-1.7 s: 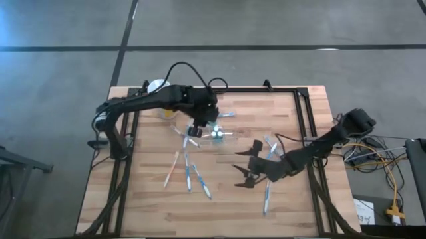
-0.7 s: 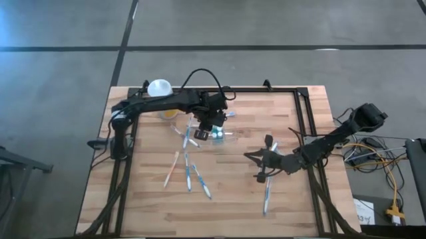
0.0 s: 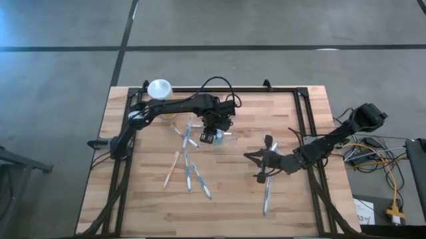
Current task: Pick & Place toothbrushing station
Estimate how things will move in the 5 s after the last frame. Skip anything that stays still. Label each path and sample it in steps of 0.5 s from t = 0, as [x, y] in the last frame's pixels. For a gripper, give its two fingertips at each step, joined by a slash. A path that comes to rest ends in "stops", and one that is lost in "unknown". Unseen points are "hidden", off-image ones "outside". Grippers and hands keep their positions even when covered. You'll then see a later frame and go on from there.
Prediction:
robot's left gripper: [215, 129]/[214, 133] [214, 122]/[210, 133] [195, 133]/[196, 143] [188, 140]/[188, 140] [194, 137]/[194, 137] [197, 136]/[197, 136] [201, 135]/[201, 135] [201, 134]/[201, 134] [193, 134]/[193, 135] [173, 150]/[173, 150] [172, 155]/[172, 155]
robot's right gripper: [244, 155]/[244, 154] [244, 158]/[244, 157] [247, 152]/[247, 152] [251, 138]/[251, 138] [243, 136]/[243, 136] [239, 135]/[239, 135] [238, 136]/[238, 136] [238, 137]/[238, 137] [239, 140]/[239, 139] [254, 153]/[254, 153] [266, 147]/[266, 147]

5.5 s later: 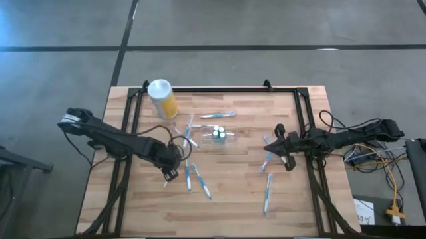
orange and white toothbrush: [171, 170] [172, 166] [172, 162] [173, 159] [189, 136] [197, 125] [200, 123] [206, 125] [208, 126] stops
robot's left gripper: [171, 165]/[173, 169] [171, 161]/[176, 171] [174, 164]/[176, 167] [175, 158]/[175, 158] [192, 136]/[192, 136] [194, 121]/[194, 121] [202, 122]/[202, 122] [207, 124]/[207, 124] [208, 123]/[208, 124] [206, 122]/[209, 126] [191, 128]/[192, 134]

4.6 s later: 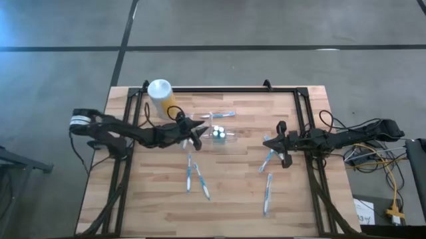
robot's left gripper: [205, 121]/[208, 126] [185, 131]/[186, 136] [173, 137]/[173, 137] [175, 143]/[175, 143] [174, 148]/[174, 148] stops
robot's right gripper: [263, 143]/[263, 143] [263, 143]/[263, 143] [263, 143]/[263, 142] [262, 144]/[262, 144] [261, 145]/[261, 145] [266, 146]/[266, 146] [265, 156]/[264, 156] [271, 164]/[267, 157] [271, 163]/[265, 156] [270, 160]/[268, 158] [259, 159]/[259, 158]

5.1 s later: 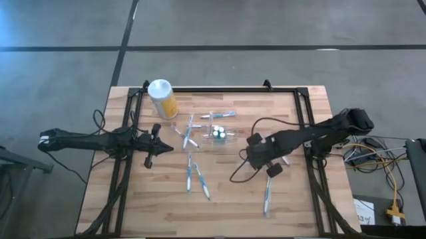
blue and white toothbrush: hidden hidden [272, 146] [271, 147] [273, 135] [260, 127] [243, 121] [231, 117] [231, 118] [229, 123] [228, 124]
robot's right gripper: [256, 159]/[256, 159] [255, 157]/[255, 157] [273, 146]/[273, 146] [273, 148]/[273, 148] [275, 137]/[275, 136] [260, 123]/[260, 122] [236, 119]/[236, 119] [231, 118]/[231, 118] [231, 119]/[231, 119] [229, 123]/[229, 123] [228, 125]/[228, 125]

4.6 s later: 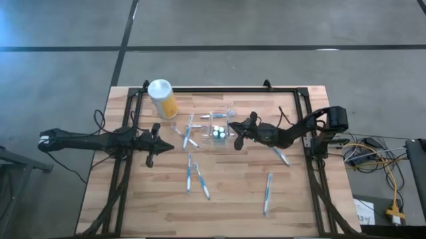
robot's left gripper: [174, 148]/[174, 149] [174, 148]/[174, 149] [174, 149]/[174, 149] [174, 149]/[174, 149] [174, 149]/[174, 149] [174, 149]/[174, 149] [175, 146]/[175, 146] [176, 129]/[178, 131] [188, 124]/[195, 132] [186, 125]/[193, 132] [186, 126]/[191, 132]
robot's right gripper: [229, 124]/[229, 124] [227, 127]/[227, 127] [226, 129]/[227, 128] [229, 130]/[231, 125] [254, 142]/[253, 140] [270, 134]/[270, 133] [269, 132]/[269, 132] [267, 130]/[267, 130] stops

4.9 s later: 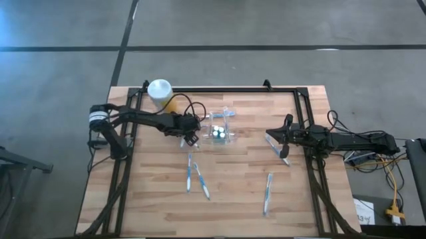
blue and white toothbrush: [186, 131] [186, 128] [186, 125] [184, 123] [181, 129] [189, 133] [202, 130] [207, 127] stops
robot's left gripper: [185, 125]/[191, 132] [189, 127]/[190, 129] [187, 123]/[187, 124] [182, 121]/[182, 122] [182, 133]/[182, 133] [189, 134]/[189, 135] [204, 126]/[204, 126] [208, 125]/[208, 126] [206, 123]/[206, 124] stops

